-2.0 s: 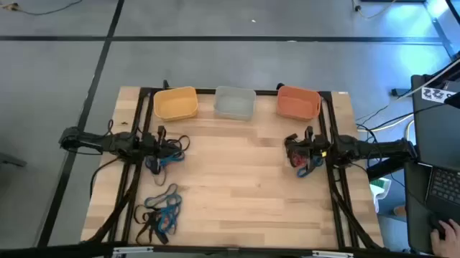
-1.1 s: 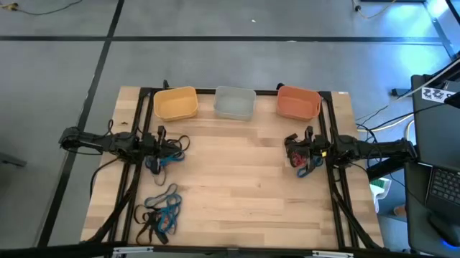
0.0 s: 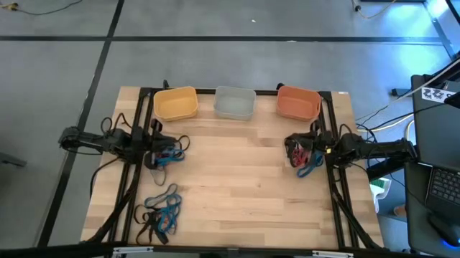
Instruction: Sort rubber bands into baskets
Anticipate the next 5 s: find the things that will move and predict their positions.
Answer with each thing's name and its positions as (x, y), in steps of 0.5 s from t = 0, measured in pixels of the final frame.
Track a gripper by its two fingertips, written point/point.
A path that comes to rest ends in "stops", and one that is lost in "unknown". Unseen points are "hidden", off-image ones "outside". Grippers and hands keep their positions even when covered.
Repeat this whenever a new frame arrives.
robot's left gripper: (176, 139)/(175, 139) (182, 138)/(182, 138) (195, 135)/(195, 135) (194, 140)/(194, 140) (193, 140)/(193, 140) (191, 140)/(195, 145) (188, 144)/(192, 149) (186, 141)/(190, 145) (186, 143)/(190, 147) (189, 144)/(191, 146) (197, 142)/(197, 142)
robot's right gripper: (292, 135)/(292, 135) (303, 124)/(303, 123) (293, 117)/(293, 116) (281, 121)/(281, 120) stops

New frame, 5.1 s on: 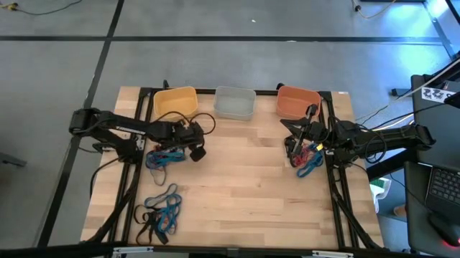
thin black rubber band: (181, 143) (191, 126) (178, 119) (180, 114) (182, 109) (183, 105) stops
wide black rubber band: (170, 149) (170, 149) (170, 149) (170, 149) (170, 149) (170, 149) (170, 149) (170, 149) (170, 149) (171, 148) (180, 143)
robot's left gripper: (199, 140)/(199, 140) (196, 123)/(196, 123) (183, 102)/(184, 103) (175, 93)/(176, 93) (177, 98)/(181, 101) (178, 105)/(183, 109) (189, 121)/(192, 126) (185, 137)/(187, 143) (182, 141)/(184, 147) (180, 144)/(181, 150) (181, 146)/(182, 147)

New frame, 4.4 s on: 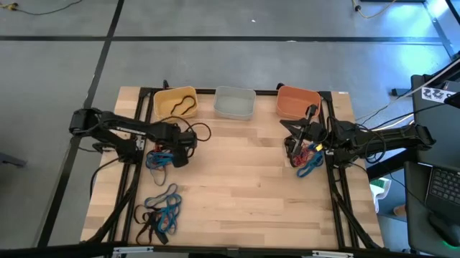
wide black rubber band: (170, 149) (178, 144) (186, 139) (192, 133) (186, 122) (179, 111) (179, 106) (183, 105) stops
robot's left gripper: (181, 145)/(182, 150) (180, 145)/(181, 148) (190, 140)/(190, 141) (193, 125)/(194, 126) (184, 106)/(184, 106) (175, 94)/(175, 95) (169, 91)/(172, 93) (173, 99)/(179, 105) (187, 124)/(190, 131) (185, 146)/(187, 153) (184, 152)/(185, 159)

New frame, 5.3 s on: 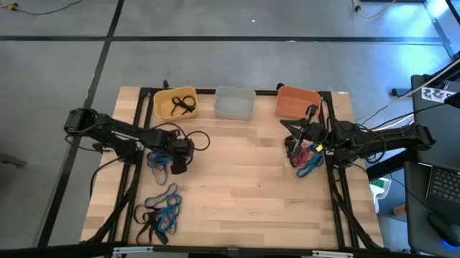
blue rubber band: (172, 157) (172, 157) (181, 152) (201, 146) (213, 133) (220, 117) (226, 100) (226, 101) (225, 102) (231, 104) (232, 104)
robot's left gripper: (183, 150)/(184, 157) (186, 152)/(186, 152) (195, 150)/(195, 150) (207, 139)/(207, 139) (220, 121)/(220, 122) (226, 101)/(227, 102) (230, 93)/(231, 93) (226, 93)/(230, 98) (223, 89)/(227, 95) (217, 95)/(222, 100) (230, 106)/(233, 112)

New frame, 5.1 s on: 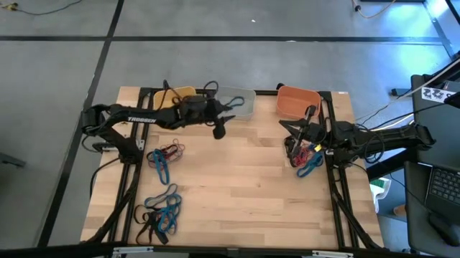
robot's left gripper: (233, 109)/(235, 116) (230, 114)/(231, 122) (222, 116)/(222, 124) stops
robot's right gripper: (279, 122)/(279, 121) (273, 123)/(273, 123) (277, 135)/(277, 134) (286, 148)/(286, 148) (298, 145)/(298, 145) (302, 145)/(302, 145) (300, 149)/(304, 144) (300, 147)/(303, 145) (301, 149)/(301, 148) (301, 143)/(301, 143) (300, 127)/(300, 127)

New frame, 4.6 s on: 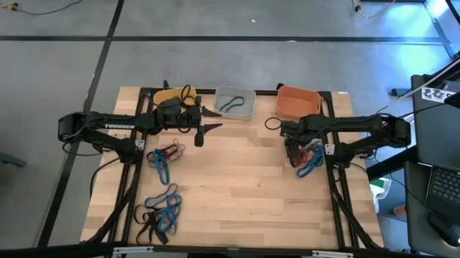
thin red rubber band: (302, 151) hidden hidden (298, 116) (296, 110) (293, 110) hidden hidden hidden (293, 110) (293, 110)
robot's right gripper: (300, 140)/(300, 140) (299, 124)/(299, 124) (297, 108)/(297, 108) (301, 96)/(301, 96) (301, 99)/(301, 98) (298, 110)/(303, 105) (299, 131)/(304, 127) (294, 141)/(298, 136) (298, 150)/(302, 145) (297, 153)/(301, 148) (299, 151)/(299, 150)

